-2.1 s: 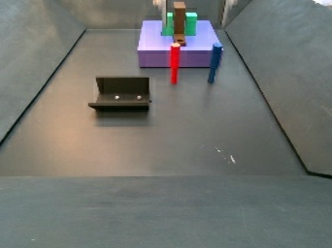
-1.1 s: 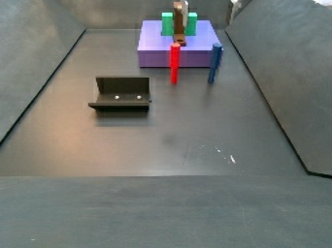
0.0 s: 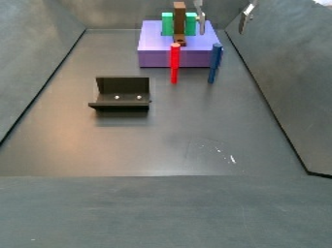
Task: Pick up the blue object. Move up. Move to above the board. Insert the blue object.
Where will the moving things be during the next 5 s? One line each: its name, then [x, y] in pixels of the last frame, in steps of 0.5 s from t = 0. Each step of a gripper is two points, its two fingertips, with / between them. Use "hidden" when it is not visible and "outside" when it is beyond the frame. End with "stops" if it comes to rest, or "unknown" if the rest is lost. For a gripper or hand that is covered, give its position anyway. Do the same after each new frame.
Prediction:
blue peg: [215, 63] [215, 63] [215, 63] [215, 63] [220, 63] [220, 63] [221, 62] [223, 55] [227, 30] [238, 0] hidden
gripper: [201, 32]/[238, 32] [201, 36]/[237, 35] [201, 44]/[237, 43] [201, 56]/[235, 54] [211, 56]/[226, 56] [212, 57]/[227, 57] [211, 57]/[227, 56] [213, 54]/[229, 53] [217, 22]/[234, 22] outside outside

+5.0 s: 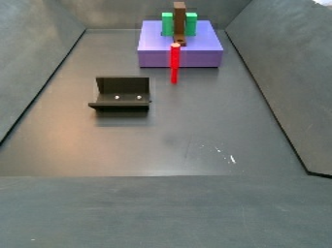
blue peg: hidden hidden hidden hidden [178, 1] [178, 3] [178, 5] [178, 7] [179, 8] [179, 10] [179, 12]
gripper: outside outside outside outside outside outside outside outside outside [171, 6]/[183, 6] [172, 7]/[183, 7]

